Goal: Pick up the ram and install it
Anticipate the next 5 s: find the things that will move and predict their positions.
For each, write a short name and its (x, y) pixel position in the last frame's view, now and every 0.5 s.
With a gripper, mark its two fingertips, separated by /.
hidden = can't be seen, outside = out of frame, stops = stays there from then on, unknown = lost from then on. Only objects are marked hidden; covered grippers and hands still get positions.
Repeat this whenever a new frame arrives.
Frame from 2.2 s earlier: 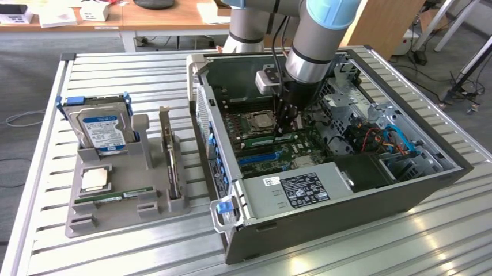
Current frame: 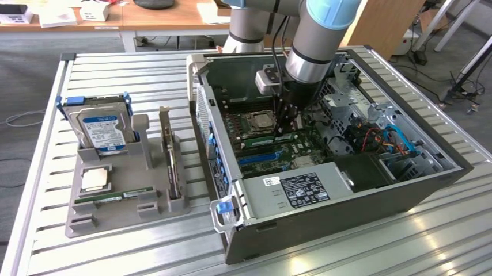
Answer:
black robot gripper: (276, 136)/(278, 136) (277, 134)/(278, 134) (277, 131)/(279, 132) (278, 129)/(280, 129) stops

